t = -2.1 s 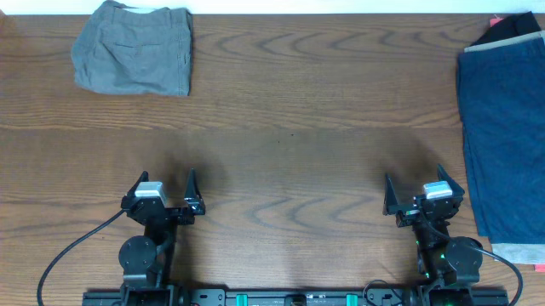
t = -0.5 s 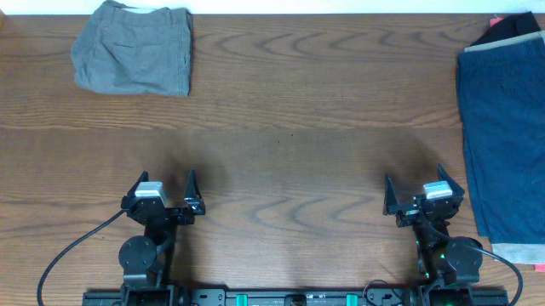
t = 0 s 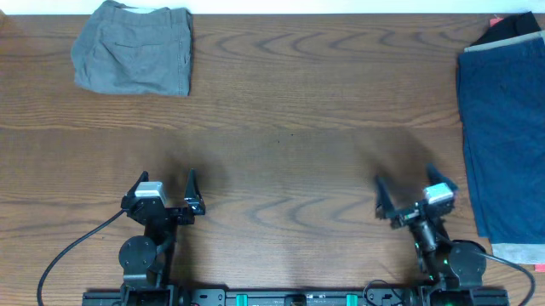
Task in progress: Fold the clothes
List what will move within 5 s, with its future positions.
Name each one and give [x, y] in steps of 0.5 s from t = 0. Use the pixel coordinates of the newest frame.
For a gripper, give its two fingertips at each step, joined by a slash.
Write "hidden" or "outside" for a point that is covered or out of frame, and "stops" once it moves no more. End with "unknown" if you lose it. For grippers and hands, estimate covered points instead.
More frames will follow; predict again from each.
navy blue shorts: [506, 139] [506, 139] [506, 139] [506, 139] [506, 139] [506, 139] [506, 139] [507, 139] [511, 138] [471, 134] [403, 128]
right gripper: [377, 177]/[429, 166] [364, 209]/[399, 167] [402, 126]/[449, 96] [426, 39]/[463, 20] [437, 36]/[468, 32] [440, 68]/[466, 60] [446, 77]/[465, 68] [455, 76]/[464, 71] [463, 65]/[469, 62] [413, 70]/[418, 67] [324, 85]/[328, 81]

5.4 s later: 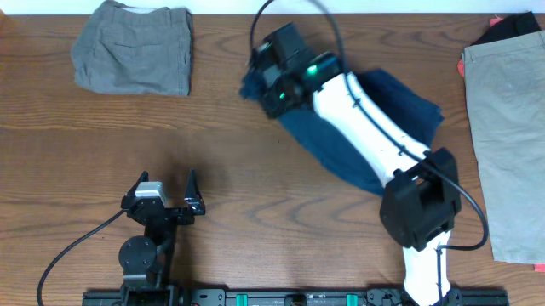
navy blue shorts: [353, 124] [331, 141] [323, 147] [322, 148] [324, 147] [328, 144] [333, 141] stops
left gripper: [145, 172]/[192, 169] [145, 172]/[192, 169] [145, 172]/[192, 169] [145, 172]/[192, 169] [145, 172]/[192, 169] [145, 172]/[192, 169] [145, 172]/[192, 169] [145, 172]/[192, 169] [145, 172]/[192, 169] [156, 171]/[200, 171] [182, 157]/[217, 166]
right gripper: [258, 95]/[262, 91] [272, 129]/[278, 120] [348, 110]/[360, 88] [393, 141]/[402, 120] [396, 150]/[401, 142] [403, 141]/[408, 133] [410, 132]/[415, 124] [397, 126]/[410, 105] [391, 124]/[408, 97] stops

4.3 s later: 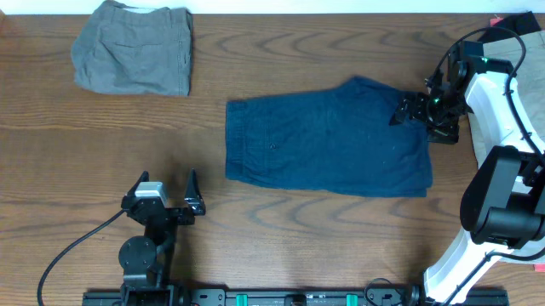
left gripper: [145, 172]/[192, 169] [177, 170]/[214, 175] [192, 131]/[223, 147] [210, 111]/[231, 131] [224, 116]/[239, 137] [225, 122]/[235, 144] [221, 121]/[227, 143] [221, 120]/[227, 143] [235, 123]/[240, 145] [239, 129]/[243, 146] [237, 138]/[240, 146]

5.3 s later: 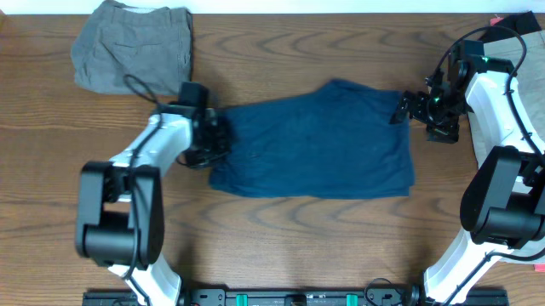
navy blue shorts: [317, 144] [282, 146] [276, 146] [290, 146] [293, 148] [292, 151] [294, 151] [294, 151] [297, 152] [311, 157] [311, 158]
left gripper: [224, 140]/[227, 146] [198, 135]/[201, 141] [228, 128]/[230, 135] [288, 131]/[291, 137] [310, 135]/[315, 142] [311, 133]/[320, 155] [289, 120]/[293, 146] [259, 139]/[263, 161] [259, 161]/[263, 177] [261, 152]/[263, 169] [269, 122]/[271, 140]
right gripper: [391, 122]/[408, 96] [391, 117]/[408, 91] [379, 125]/[393, 100] [365, 140]/[376, 116] [360, 143]/[371, 121] [357, 144]/[367, 121] [361, 132]/[373, 107] [330, 149]/[333, 125] [326, 169]/[329, 149] [333, 161]/[334, 140] [329, 133]/[330, 108]

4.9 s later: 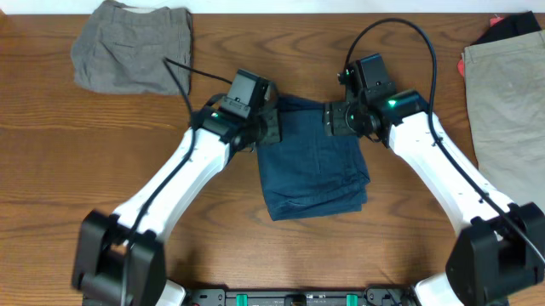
navy blue shorts: [311, 158] [311, 158] [307, 161] [307, 161] [309, 165] [313, 170] [314, 171] [315, 171] [302, 157] [237, 92] [197, 60]
left gripper: [268, 121]/[271, 139] [273, 129]/[275, 146] [259, 131]/[261, 148] [271, 163]/[272, 180] [267, 175]/[268, 193] [259, 182]/[259, 201] [264, 158]/[270, 181] [276, 158]/[282, 175] [259, 154]/[261, 160] [213, 93]/[214, 99] [178, 63]/[179, 69]
right gripper: [328, 133]/[329, 107] [336, 133]/[336, 114] [361, 130]/[364, 106] [351, 156]/[354, 131] [354, 166]/[357, 141] [359, 172]/[363, 148] [382, 144]/[393, 118] [408, 139]/[423, 113] stops

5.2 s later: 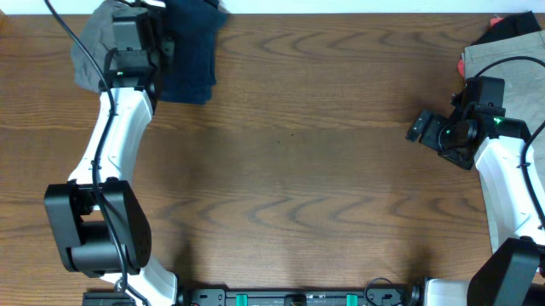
navy blue shorts: [181, 48] [169, 48] [161, 52] [155, 55] stops
left gripper: [163, 51]/[165, 57] [146, 48]/[148, 54] [141, 46]/[144, 59] [144, 46]/[151, 69] [175, 72]/[190, 106] [204, 156]/[216, 190] [186, 161]/[214, 181] [169, 168]/[212, 172] [151, 176]/[198, 171] [138, 173]/[186, 165] [135, 167]/[183, 163]

